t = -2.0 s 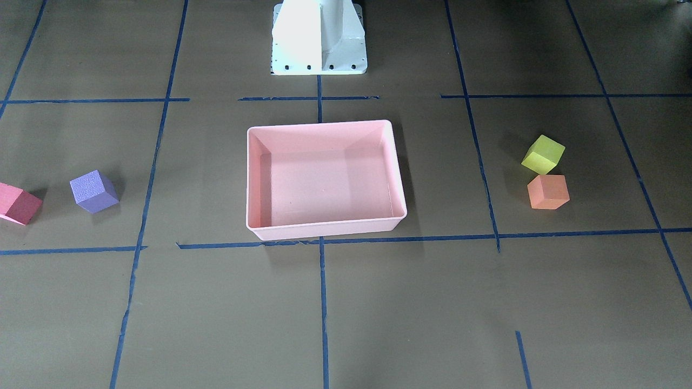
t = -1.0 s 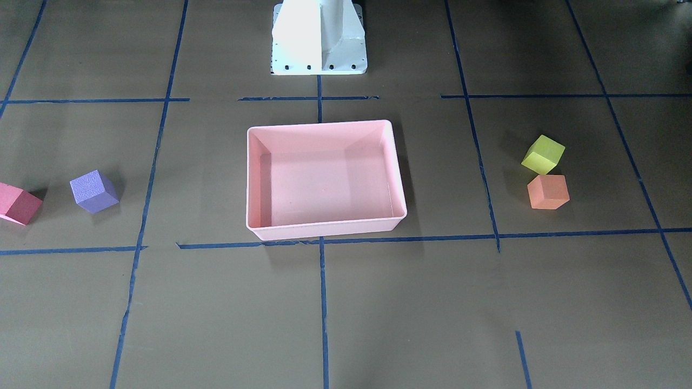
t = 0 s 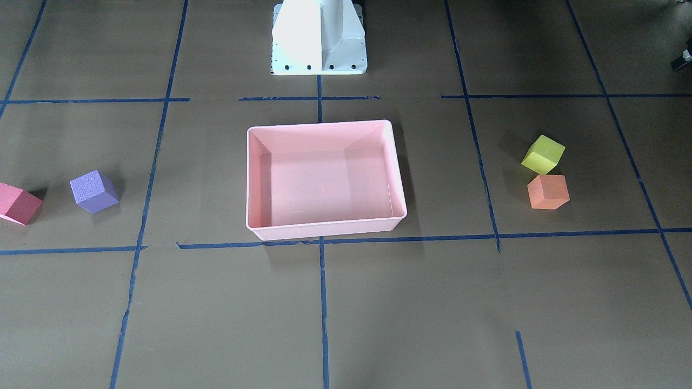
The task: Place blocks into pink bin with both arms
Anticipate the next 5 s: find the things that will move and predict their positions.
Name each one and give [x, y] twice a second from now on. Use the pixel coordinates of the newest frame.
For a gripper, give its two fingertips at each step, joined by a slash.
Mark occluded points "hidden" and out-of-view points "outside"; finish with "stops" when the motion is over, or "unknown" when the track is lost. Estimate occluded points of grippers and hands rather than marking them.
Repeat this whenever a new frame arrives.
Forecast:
pink-red block: [17, 204] [17, 204] [17, 204] [17, 204] [17, 204] [17, 204] [21, 207] [41, 193] [115, 177] [211, 164] [276, 160]
robot's left gripper: outside/[666, 71] outside/[666, 71] outside/[666, 70] outside/[666, 70] outside/[666, 69] outside/[666, 68] outside/[666, 68] outside/[666, 67] [691, 80]/[661, 69] [642, 104]/[609, 87] [600, 127]/[565, 109]
robot's right gripper: outside outside [2, 185]/outside [13, 194]/outside [21, 200]/outside [22, 207]/outside [24, 212]/[1, 206] [47, 198]/[22, 197] [158, 159]/[131, 163] [265, 144]/[241, 148] [294, 157]/[269, 158]

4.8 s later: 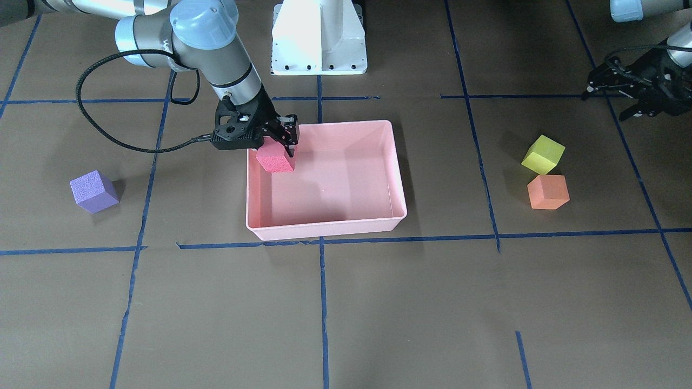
pink-red block: [275, 156] [278, 168] [280, 176] stops
yellow block: [543, 155] [543, 155] [543, 155] [542, 155] [542, 155] [532, 153] [474, 146] [413, 143] [392, 155] [370, 166] [370, 166]
robot's left gripper: [614, 120]/[579, 102] [573, 140]/[539, 123] [558, 156]/[525, 141] [558, 161]/[524, 146] [559, 164]/[525, 149] [543, 165]/[520, 153] [483, 156]/[462, 146] [402, 142]/[379, 133] [382, 150]/[350, 139] stops
robot's right gripper: [290, 154]/[266, 156] [300, 152]/[262, 152] [279, 120]/[238, 120] [257, 115]/[215, 116] [250, 116]/[209, 116] [205, 120]/[162, 120] [133, 148]/[87, 145] [88, 171]/[43, 165] [82, 181]/[41, 169] [90, 200]/[62, 179] [89, 204]/[68, 177]

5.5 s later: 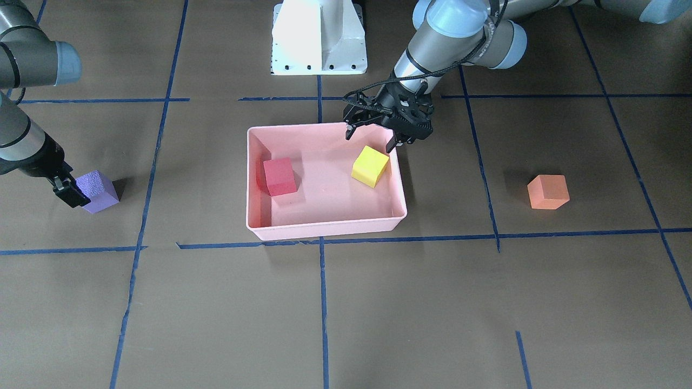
purple block: [94, 191] [94, 191] [94, 191] [96, 189] [152, 171] [236, 146] [302, 134] [332, 150] [335, 163] [328, 171] [328, 171]
robot's left gripper: [383, 154]/[347, 141] [387, 148]/[350, 134] [388, 146]/[350, 132] [388, 141]/[350, 126] [415, 126]/[378, 111] [478, 122]/[442, 113] [538, 138]/[500, 131] [560, 159]/[523, 157] [562, 181]/[527, 183] [566, 187]/[531, 189] [564, 193]/[529, 195]
robot's right gripper: [84, 203]/[67, 174] [97, 204]/[80, 175] [105, 202]/[88, 174] [102, 201]/[91, 181] [155, 184]/[140, 166] [260, 145]/[240, 133] [318, 133]/[297, 125] [334, 140]/[307, 130] [311, 129]/[279, 117] [279, 132]/[249, 118] [269, 136]/[239, 121]

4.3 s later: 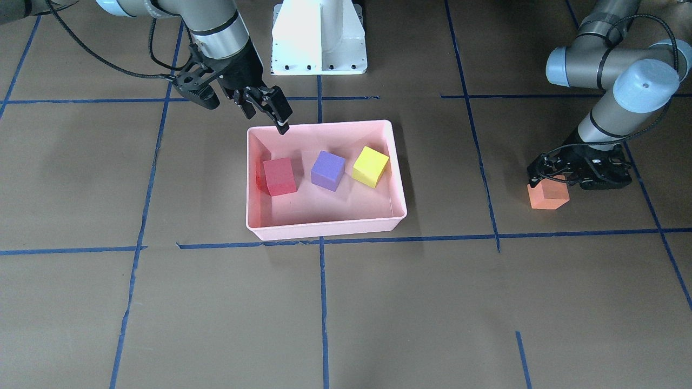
orange block: [548, 191] [545, 192] [542, 193] [465, 177] [389, 160] [363, 179] [363, 203] stops
robot's left gripper: [565, 186]/[530, 188] [566, 190]/[531, 192] [554, 197]/[524, 199] [501, 189]/[482, 188] [390, 159]/[370, 157] [362, 179]/[341, 176] [379, 171]/[344, 163] [441, 142]/[409, 132] [571, 129]/[541, 120] outside/[653, 108] outside
robot's right gripper: [284, 131]/[253, 117] [274, 134]/[243, 120] [250, 134]/[220, 119] [170, 119]/[140, 104] [124, 118]/[94, 102] [118, 117]/[88, 101] [113, 118]/[83, 102] [70, 117]/[35, 104] outside outside outside

